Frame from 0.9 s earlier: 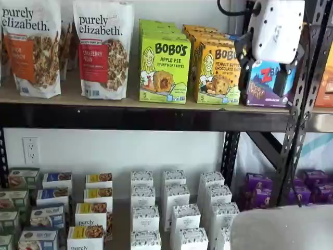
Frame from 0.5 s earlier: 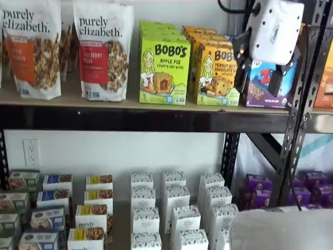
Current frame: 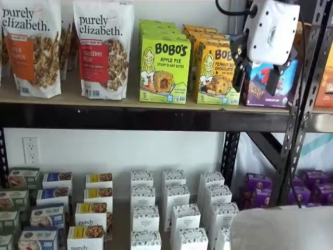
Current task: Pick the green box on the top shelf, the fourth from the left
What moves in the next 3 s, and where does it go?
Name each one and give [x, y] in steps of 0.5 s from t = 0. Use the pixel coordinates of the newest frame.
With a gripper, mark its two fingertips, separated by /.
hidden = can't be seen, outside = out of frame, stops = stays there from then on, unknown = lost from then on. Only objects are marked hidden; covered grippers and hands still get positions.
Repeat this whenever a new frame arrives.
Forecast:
white gripper with black fingers: [237, 92]/[271, 95] [227, 79]/[260, 84] [214, 64]/[245, 70] [202, 56]/[234, 62] [193, 49]/[224, 55] [187, 45]/[218, 50] [180, 40]/[210, 46]

